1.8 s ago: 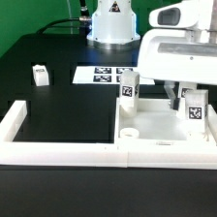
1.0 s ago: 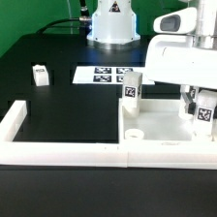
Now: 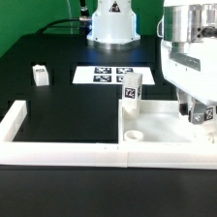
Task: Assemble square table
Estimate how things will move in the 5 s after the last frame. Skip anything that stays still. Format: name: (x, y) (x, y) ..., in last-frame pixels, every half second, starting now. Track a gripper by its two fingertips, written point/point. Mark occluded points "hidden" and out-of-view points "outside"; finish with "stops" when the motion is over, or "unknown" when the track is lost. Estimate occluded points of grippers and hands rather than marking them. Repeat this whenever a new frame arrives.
gripper: (188, 115)/(195, 120) (185, 113)/outside (191, 111)/outside (192, 110)/outside (202, 110)/outside (194, 112)/(210, 116) (191, 111)/(199, 116) (199, 109)/(199, 114) (196, 102)/outside (188, 110)/outside (198, 113)/(213, 119)

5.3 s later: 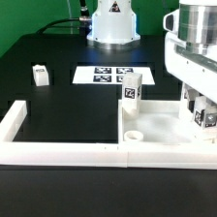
gripper: (197, 112)/(206, 119) (205, 112)/(202, 120) (197, 109)/(212, 125) (184, 110)/outside (188, 112)/outside (198, 113)/(209, 120) (207, 113)/(205, 119) (207, 107)/outside (194, 107)/outside (196, 109)/outside (202, 111)/(212, 118)

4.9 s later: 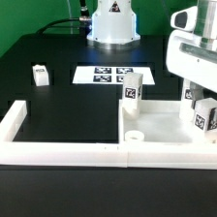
gripper: (202, 111)/(215, 118) (208, 111)/(208, 118) (205, 111)/(211, 120) (196, 111)/outside (180, 117)/outside (192, 118)/(208, 122) (197, 115)/(198, 121) (197, 114)/(193, 121) (197, 111)/(191, 125) (155, 92)/(151, 103) (150, 91)/(149, 102)

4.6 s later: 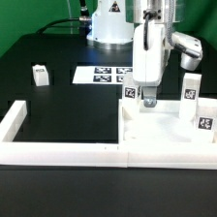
gripper: (155, 92)/(152, 104) (134, 85)/(136, 94) (98, 69)/(108, 74) (82, 71)/(103, 75) (82, 71)/(102, 75) (82, 71)/(102, 75) (52, 67)/(78, 69) (40, 69)/(70, 69) (45, 75)/(76, 72) (42, 76)/(72, 71) (47, 77)/(76, 72)

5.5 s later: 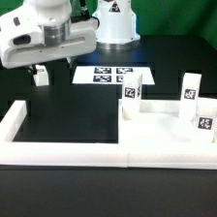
white table leg: (41, 75) (41, 75) (41, 75) (41, 75) (40, 75) (41, 69) (39, 64) (66, 60) (58, 62) (84, 69) (111, 76)
gripper: (36, 73)/(64, 67) (26, 76)/(53, 70) (27, 78)/(53, 72) (29, 78)/(50, 73) (34, 77)/(45, 74) (36, 72)/(48, 69) (33, 60)/(46, 57) (59, 57)/(74, 55) (50, 51)/(66, 50) (105, 47)/(125, 47) (86, 49)/(106, 52)

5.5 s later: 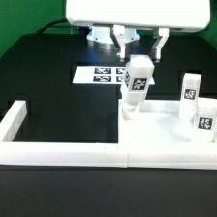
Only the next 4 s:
white table leg: (137, 82) (144, 84) (151, 86) (144, 85) (133, 87) (134, 96) (138, 105) (139, 109) (140, 114)
gripper: (127, 61)/(146, 62) (132, 60)/(151, 62) (145, 62)/(164, 63) (117, 56)/(136, 58) (123, 62)/(142, 62) (124, 78)/(143, 78) (128, 89)/(146, 88) (128, 97)/(146, 96) (120, 97)/(153, 97)

